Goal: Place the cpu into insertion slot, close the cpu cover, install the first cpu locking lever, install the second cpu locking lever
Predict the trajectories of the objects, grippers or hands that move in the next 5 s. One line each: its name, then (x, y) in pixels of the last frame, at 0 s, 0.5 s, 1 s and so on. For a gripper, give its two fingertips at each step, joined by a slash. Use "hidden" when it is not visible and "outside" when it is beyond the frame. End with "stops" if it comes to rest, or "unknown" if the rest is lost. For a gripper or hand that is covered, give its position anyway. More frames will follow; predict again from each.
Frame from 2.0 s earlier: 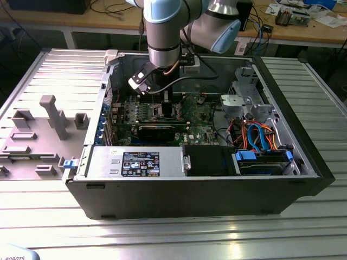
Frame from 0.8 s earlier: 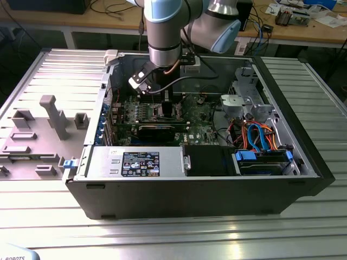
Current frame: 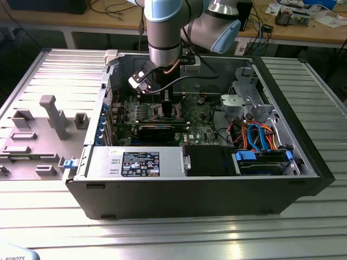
gripper: (168, 117)/(167, 106) (168, 117)/(167, 106) (168, 115)/(168, 104) (168, 109)/(168, 109) stops

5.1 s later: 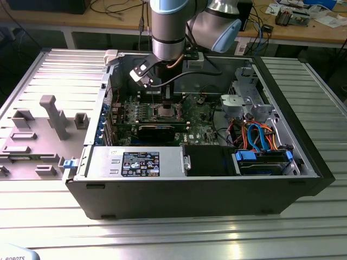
gripper: (167, 108)/(167, 108) (167, 104)/(167, 104) (167, 103)/(167, 103) (167, 103)/(167, 103) (167, 102)/(167, 102) (168, 101)/(168, 101) (168, 99)/(168, 99) (168, 95)/(168, 95) stops

